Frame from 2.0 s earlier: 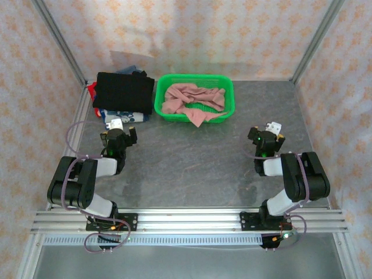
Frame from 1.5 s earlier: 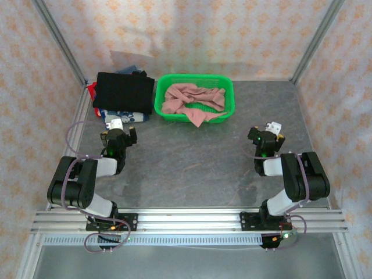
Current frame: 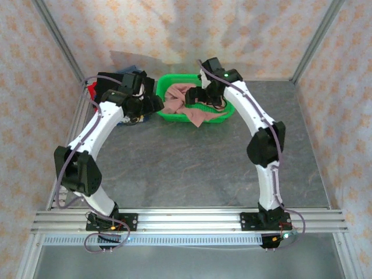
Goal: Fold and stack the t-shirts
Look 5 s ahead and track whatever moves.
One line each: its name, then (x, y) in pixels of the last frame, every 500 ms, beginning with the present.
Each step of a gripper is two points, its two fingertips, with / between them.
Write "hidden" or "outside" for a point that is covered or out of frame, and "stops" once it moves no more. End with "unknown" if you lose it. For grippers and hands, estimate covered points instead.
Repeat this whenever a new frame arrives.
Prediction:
pink t-shirt: (194, 102) (197, 100) (202, 97) (207, 110) (213, 135) (221, 139) (222, 132) (228, 129) (229, 131) (228, 134) (226, 137)
green plastic basket: (195, 98) (195, 98) (195, 98) (200, 103) (210, 113) (201, 109) (150, 114) (112, 136) (102, 150) (99, 154) (99, 154)
robot's left gripper: (143, 115)/(160, 107) (150, 113)/(166, 104) (152, 120)/(167, 111) (157, 117)/(170, 109) (169, 115)/(173, 113) (168, 112)/(170, 111) (109, 114)/(111, 112) (73, 161)/(74, 159) (77, 188)/(77, 186) (88, 197)/(81, 175) (74, 141)/(85, 116)
robot's right gripper: (189, 102)/(207, 103) (192, 113)/(205, 113) (195, 103)/(196, 103) (221, 65)/(221, 65) (238, 92)/(238, 92) (258, 84)/(258, 84) (265, 72)/(266, 72) (256, 73)/(256, 73) (254, 77)/(254, 77) (243, 95)/(246, 97) (243, 102)/(259, 109)

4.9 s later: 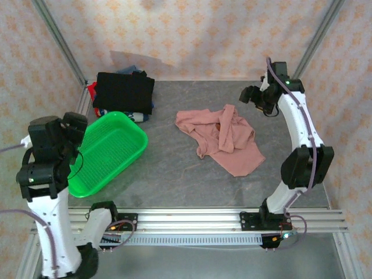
pink t-shirt: (226, 137) (226, 137) (226, 137) (226, 137) (226, 137) (226, 137) (226, 136) (220, 128) (206, 108) (202, 107) (212, 116)
robot's left gripper: (70, 145)/(78, 119) (162, 132)/(181, 127) (199, 156)/(211, 155) (198, 157)/(208, 157) (200, 153)/(204, 153) (203, 149)/(203, 149) (204, 145)/(204, 145) (197, 126)/(197, 126) (181, 83)/(181, 83) (177, 80)/(177, 80) (164, 46)/(164, 46)
robot's right gripper: (243, 100)/(258, 108) (239, 144)/(255, 153) (237, 173)/(249, 182) (236, 171)/(246, 179) (237, 171)/(246, 179) (237, 171)/(246, 178) (238, 171)/(241, 174) (248, 145)/(248, 145) (269, 99)/(270, 99) (270, 104)/(271, 104) (267, 83)/(267, 83)

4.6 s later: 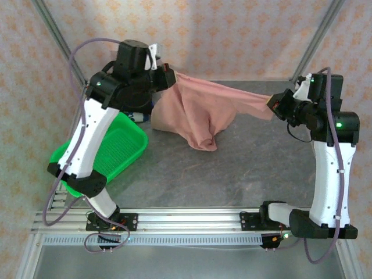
pink t-shirt: (202, 108) (214, 118) (227, 127) (224, 135) (217, 142) (211, 149) (209, 151) (209, 151) (208, 151) (200, 148) (194, 145)
robot's left gripper: (174, 77)/(174, 77) (169, 44)/(169, 44) (210, 89)/(210, 89) (185, 140)/(185, 140) (175, 155)/(184, 153) (171, 141)/(184, 138) (182, 146)/(196, 145) (209, 147)/(223, 150) (203, 147)/(212, 151) (180, 137)/(187, 139) (176, 127)/(189, 127)
robot's right gripper: (269, 103)/(269, 103) (269, 80)/(270, 80) (289, 102)/(289, 103) (260, 132)/(261, 132) (241, 142)/(241, 142) (212, 146)/(214, 147) (227, 123)/(236, 130) (239, 140)/(249, 149) (235, 150)/(240, 158) (232, 158)/(233, 160) (233, 159)/(235, 161)

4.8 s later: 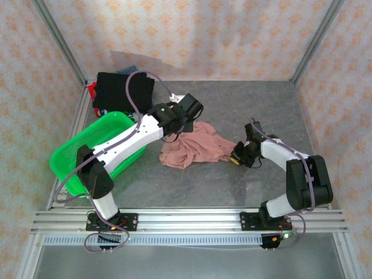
pink t-shirt: (194, 145) (194, 145) (194, 145) (194, 145) (195, 145) (195, 144) (213, 122) (221, 125) (224, 136) (224, 146) (224, 149)
robot's left gripper: (175, 123)/(186, 123) (172, 130)/(184, 129) (177, 132)/(186, 130) (179, 130)/(184, 129) (183, 120)/(183, 120) (178, 110)/(178, 110) (176, 89)/(176, 89) (159, 57)/(159, 57) (151, 89)/(151, 89) (148, 119)/(148, 119) (148, 121)/(148, 121)
robot's right gripper: (233, 159)/(234, 160) (235, 159)/(236, 161) (235, 157)/(238, 159) (236, 157)/(241, 161) (243, 150)/(251, 157) (239, 144)/(243, 149) (256, 109)/(256, 109) (290, 68)/(290, 68) (263, 113)/(264, 113) (246, 135)/(246, 135) (244, 123)/(253, 126)

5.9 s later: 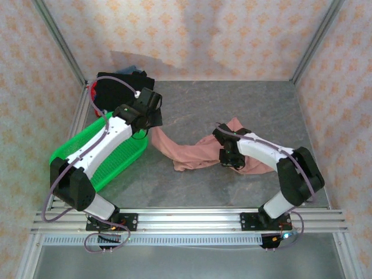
pink t-shirt: (224, 151) (224, 151) (224, 151) (223, 149) (221, 141) (211, 110) (204, 90) (209, 116) (213, 142) (219, 145) (222, 139)
robot's left gripper: (152, 118)/(152, 118) (152, 118)/(152, 118) (151, 120)/(151, 120) (150, 119)/(150, 119) (148, 89)/(148, 89) (129, 24)/(129, 24) (103, 6)/(103, 6) outside (159, 40)/(159, 40) (171, 79)/(171, 79) (171, 79)/(171, 79)
robot's right gripper: (228, 165)/(233, 165) (225, 159)/(231, 160) (228, 160)/(229, 160) (232, 152)/(232, 152) (264, 107)/(264, 107) (302, 46)/(302, 46) (327, 45)/(328, 45) (333, 60)/(333, 60) (293, 88)/(294, 88) (274, 96)/(274, 96) (274, 96)/(274, 96)

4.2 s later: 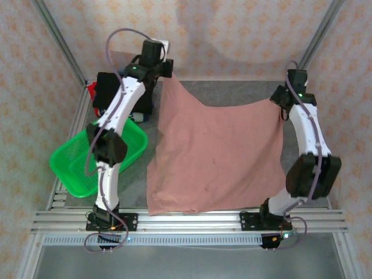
pink t-shirt: (215, 152) (221, 141) (223, 141) (223, 144) (224, 146) stops
robot's left gripper: (166, 64)/(166, 64) (171, 81)/(171, 81) (168, 74)/(168, 74) (162, 81)/(162, 81) (158, 95)/(158, 95) (163, 114)/(163, 114) (164, 128)/(164, 128) (165, 141)/(165, 141) (158, 141)/(171, 139) (181, 121)/(193, 120) (181, 126)/(189, 125)
robot's right gripper: (283, 98)/(283, 98) (273, 96)/(273, 96) (275, 100)/(275, 100) (287, 104)/(287, 104) (285, 113)/(285, 113) (284, 118)/(284, 118) (284, 120)/(284, 120) (283, 122)/(283, 122) (279, 120)/(290, 126) (274, 111)/(287, 121) (290, 126)/(292, 138)

